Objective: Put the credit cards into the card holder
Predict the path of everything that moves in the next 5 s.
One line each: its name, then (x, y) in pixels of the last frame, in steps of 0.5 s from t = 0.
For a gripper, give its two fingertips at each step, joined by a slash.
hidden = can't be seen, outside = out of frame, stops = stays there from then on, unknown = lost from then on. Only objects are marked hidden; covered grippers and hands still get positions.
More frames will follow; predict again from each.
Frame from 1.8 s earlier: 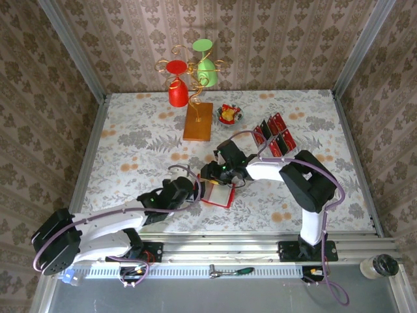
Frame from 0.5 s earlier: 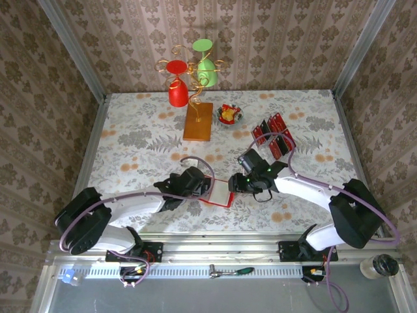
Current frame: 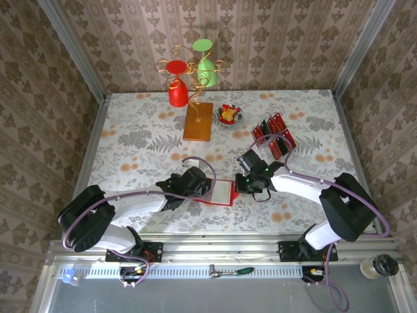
red credit card: (275, 149) (275, 149) (275, 149) (275, 149) (275, 149) (275, 149) (275, 149) (277, 147) (251, 153) (230, 168) (213, 185)
robot's right gripper: (238, 187)/(238, 187) (239, 169)/(247, 169) (261, 138)/(272, 138) (270, 144)/(277, 143) (272, 145)/(278, 144) (274, 144)/(280, 144) (275, 146)/(278, 146) (275, 147)/(275, 147) (256, 143)/(256, 143) (220, 176)/(220, 176) (215, 182)/(215, 182)

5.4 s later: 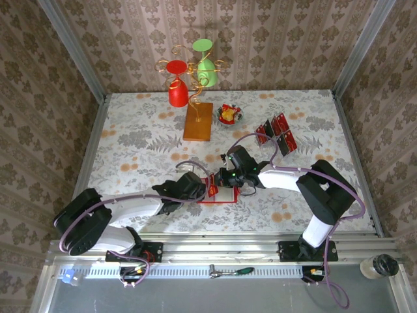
red credit card: (212, 185) (212, 185) (219, 183) (219, 182) (220, 181) (220, 182) (220, 183) (221, 183) stops
robot's right gripper: (215, 182)/(215, 182) (215, 182)/(215, 182) (222, 180)/(222, 180) (224, 179)/(224, 179) (223, 179)/(223, 179) (223, 180)/(223, 180) (223, 181)/(223, 181) (226, 182)/(226, 182) (227, 181)/(227, 181) (227, 180)/(227, 180) (227, 176)/(227, 176)

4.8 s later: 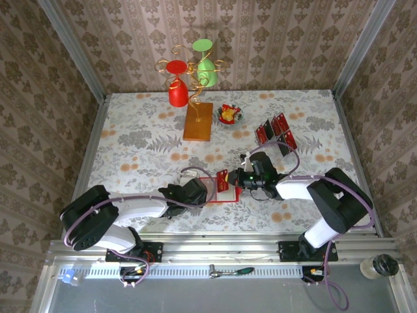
red credit card: (223, 181) (223, 181) (221, 181) (222, 181) (222, 182) (221, 184) (221, 185) (221, 187) (221, 189) (218, 189) (218, 189)
robot's right gripper: (227, 178)/(227, 178) (227, 180)/(227, 180) (225, 178)/(225, 178) (226, 179)/(226, 179) (226, 179)/(226, 179) (225, 183)/(225, 183) (224, 185)/(224, 185) (225, 186)/(225, 186) (225, 188)/(225, 188) (222, 188)/(222, 188) (221, 185)/(228, 187)

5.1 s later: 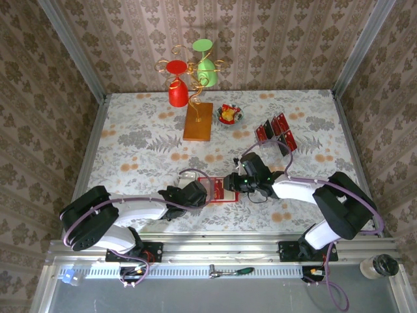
red credit card: (218, 189) (217, 189) (211, 189) (208, 189) (208, 189) (207, 189) (206, 189) (206, 189) (206, 189) hidden hidden
robot's left gripper: (177, 189)/(200, 193) (177, 190)/(200, 193) (177, 189)/(199, 193) (170, 184)/(194, 185) (170, 188)/(193, 190) (171, 188)/(193, 191) (171, 188)/(194, 191) (168, 183)/(191, 183) (178, 175)/(201, 177) (190, 181)/(213, 185) (192, 181)/(215, 186)
robot's right gripper: (223, 184)/(227, 185) (222, 187)/(222, 187) (215, 188)/(215, 188) (214, 187)/(214, 187) (215, 188)/(215, 188) (215, 189)/(215, 189) (213, 189)/(213, 189) (216, 180)/(217, 180) (225, 175)/(227, 175) (228, 178)/(229, 178) (225, 180)/(225, 180)

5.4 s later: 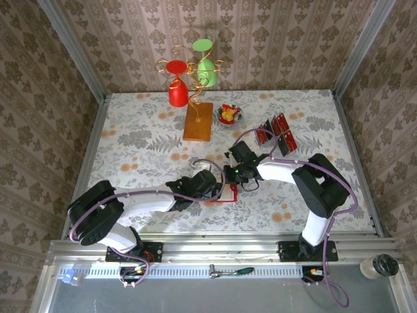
robot's left gripper: (195, 181)/(217, 186) (196, 183)/(218, 188) (195, 186)/(213, 190) (194, 186)/(212, 191) (193, 186)/(212, 190) (193, 181)/(213, 185) (178, 178)/(200, 180) (170, 179)/(193, 180) (173, 181)/(196, 183) (181, 178)/(204, 181) (179, 181)/(201, 185)
robot's right gripper: (223, 180)/(223, 180) (222, 180)/(222, 180) (220, 176)/(226, 177) (221, 178)/(229, 180) (219, 179)/(226, 180) (214, 177)/(221, 178) (202, 177)/(210, 179) (200, 180)/(208, 182) (208, 166)/(216, 168) (259, 139)/(267, 141) (277, 136)/(284, 137)

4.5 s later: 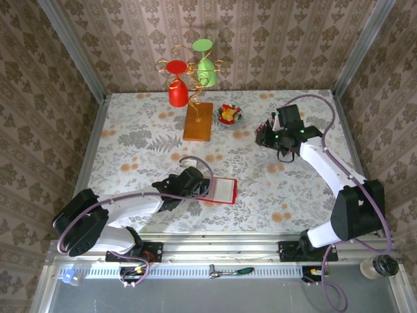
black credit card: (283, 145) (283, 145) (283, 145) (283, 145) (283, 145) (283, 143) (253, 160) (232, 179) (231, 190) (236, 186) (232, 184)
robot's left gripper: (181, 177)/(204, 181) (179, 181)/(201, 185) (178, 182)/(200, 185) (178, 182)/(200, 185) (178, 182)/(200, 185) (178, 182)/(200, 185) (176, 180)/(199, 183) (173, 180)/(196, 182) (173, 180)/(196, 182) (174, 180)/(197, 182) (182, 175)/(205, 180)
robot's right gripper: (258, 139)/(267, 141) (277, 136)/(283, 136) (282, 135)/(286, 134) (282, 138)/(286, 138) (283, 140)/(286, 140) (282, 140)/(282, 140) (267, 131)/(267, 131) (226, 180)/(226, 180) (230, 187)/(230, 187) (242, 180)/(242, 180) (242, 180)/(242, 180)

